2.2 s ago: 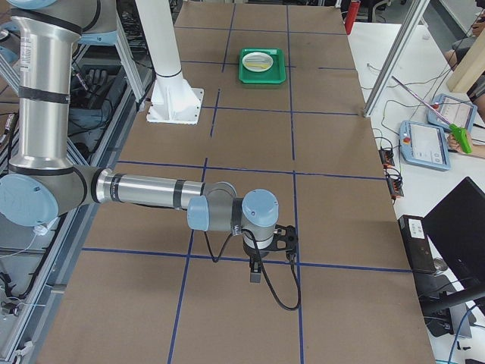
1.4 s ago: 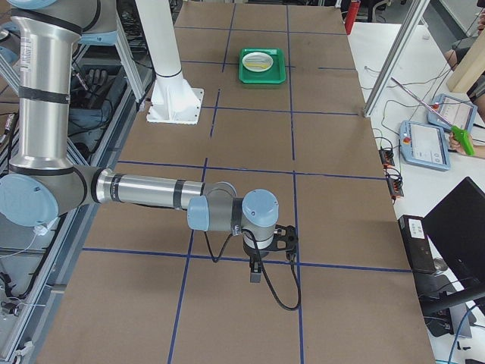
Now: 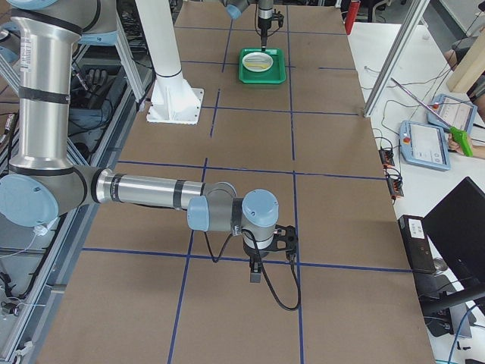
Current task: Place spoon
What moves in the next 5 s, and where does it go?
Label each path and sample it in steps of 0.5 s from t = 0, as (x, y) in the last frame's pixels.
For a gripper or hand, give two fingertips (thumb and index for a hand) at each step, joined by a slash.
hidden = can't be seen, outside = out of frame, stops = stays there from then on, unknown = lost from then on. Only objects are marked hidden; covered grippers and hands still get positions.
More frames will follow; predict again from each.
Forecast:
yellow plastic spoon: (258, 65) (258, 65) (258, 65) (258, 65) (258, 65) (258, 65) (258, 65) (260, 59) (263, 53) (263, 59) (263, 65)
human hand: (452, 135)/(448, 142) (452, 135)/(448, 142) (452, 135)/(447, 142) (452, 136)/(447, 143) (466, 161)/(462, 163) (477, 182)/(474, 179) outside outside outside outside outside
robot's left gripper: (262, 46)/(262, 53) (259, 57)/(259, 65) (258, 62)/(258, 68) (257, 65)/(257, 71) (257, 66)/(256, 71) (257, 67)/(256, 70) (257, 68)/(256, 69) (257, 64)/(257, 66) (261, 55)/(261, 56) (264, 59)/(264, 61) (261, 68)/(261, 69)

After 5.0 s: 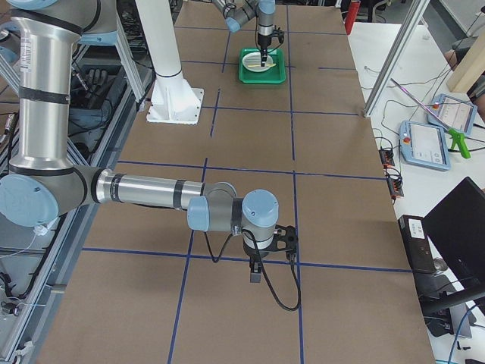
yellow plastic spoon: (263, 65) (259, 72) (258, 76) stops
robot's left gripper: (261, 68)/(261, 69) (257, 76)/(257, 77) (256, 78)/(256, 80) (256, 77)/(256, 81) (257, 72)/(257, 80) (266, 54)/(266, 60) (270, 35)/(269, 42) (279, 11)/(274, 18) outside outside outside/(265, 0)

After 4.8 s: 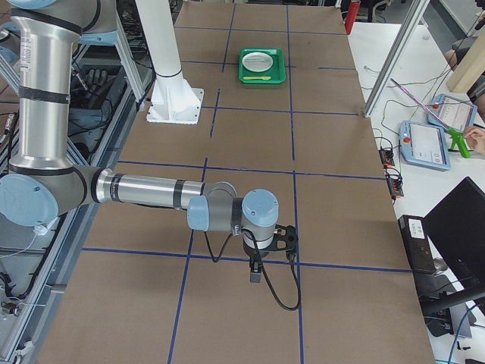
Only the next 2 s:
human hand: (465, 136)/(464, 131) (458, 131)/(455, 135) (454, 129)/(449, 138) stops

